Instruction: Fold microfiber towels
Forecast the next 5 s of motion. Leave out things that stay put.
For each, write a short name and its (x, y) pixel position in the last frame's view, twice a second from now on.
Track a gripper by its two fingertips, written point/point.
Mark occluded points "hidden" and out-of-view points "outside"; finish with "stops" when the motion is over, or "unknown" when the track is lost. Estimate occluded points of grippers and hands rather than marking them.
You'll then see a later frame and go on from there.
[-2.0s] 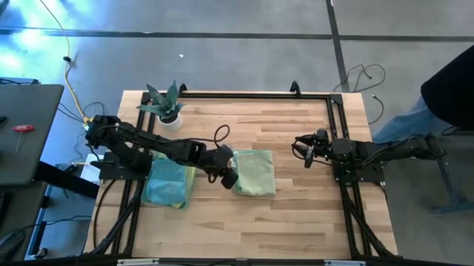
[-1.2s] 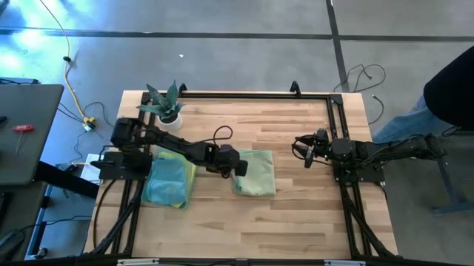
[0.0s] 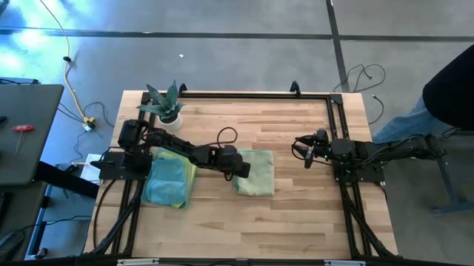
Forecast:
light green folded microfiber towel: (253, 172) (239, 172) (210, 170) (192, 173) (175, 177) stops
robot's left gripper: (239, 169)/(240, 170) (235, 168)/(236, 168) (211, 163)/(211, 163) (184, 167)/(185, 167) (161, 168)/(161, 168) (157, 168)/(158, 169) (153, 167)/(156, 168) (168, 151)/(176, 156) (171, 124)/(176, 134) (173, 124)/(177, 133) (184, 128)/(186, 136)

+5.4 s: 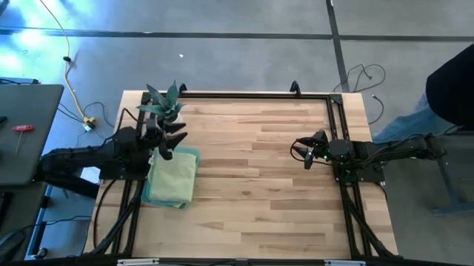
robot's right gripper: (292, 146)/(295, 140) (292, 146)/(295, 140) (292, 146)/(295, 140) (292, 146)/(295, 140) (296, 141)/(299, 135) (304, 135)/(307, 127) (306, 123)/(310, 116) (310, 114)/(316, 108) stops

